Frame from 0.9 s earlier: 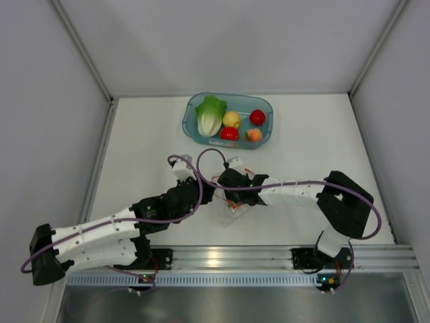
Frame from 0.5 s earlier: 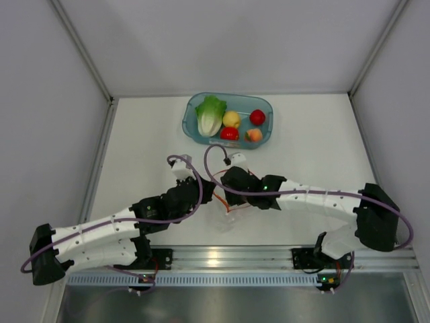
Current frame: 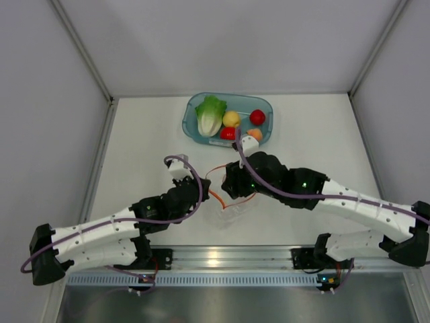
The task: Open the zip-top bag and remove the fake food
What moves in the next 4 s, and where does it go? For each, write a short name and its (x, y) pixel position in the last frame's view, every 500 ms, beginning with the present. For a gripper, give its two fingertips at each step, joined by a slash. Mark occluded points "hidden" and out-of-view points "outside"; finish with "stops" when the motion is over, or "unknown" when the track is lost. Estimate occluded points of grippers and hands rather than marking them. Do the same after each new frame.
clear zip-top bag with orange zipper: (228, 195) (211, 186) (188, 182) (172, 177) (171, 180) stops
pinkish fake egg: (228, 180) hidden hidden (247, 126) stops
robot's left gripper: (208, 181)/(208, 181) (188, 176)/(188, 176) (164, 162)/(164, 162) (151, 162)/(151, 162) (165, 168)/(166, 168) (170, 169)/(196, 168) (143, 164)/(170, 163) (126, 168)/(154, 166) (117, 171)/(145, 165)
robot's right gripper: (224, 186)/(234, 180) (253, 110)/(265, 108) (245, 112)/(257, 112) (237, 113)/(259, 110) (261, 131)/(286, 129) (276, 153)/(301, 152) (296, 163)/(322, 160) (298, 167)/(325, 165) (298, 167)/(325, 165)

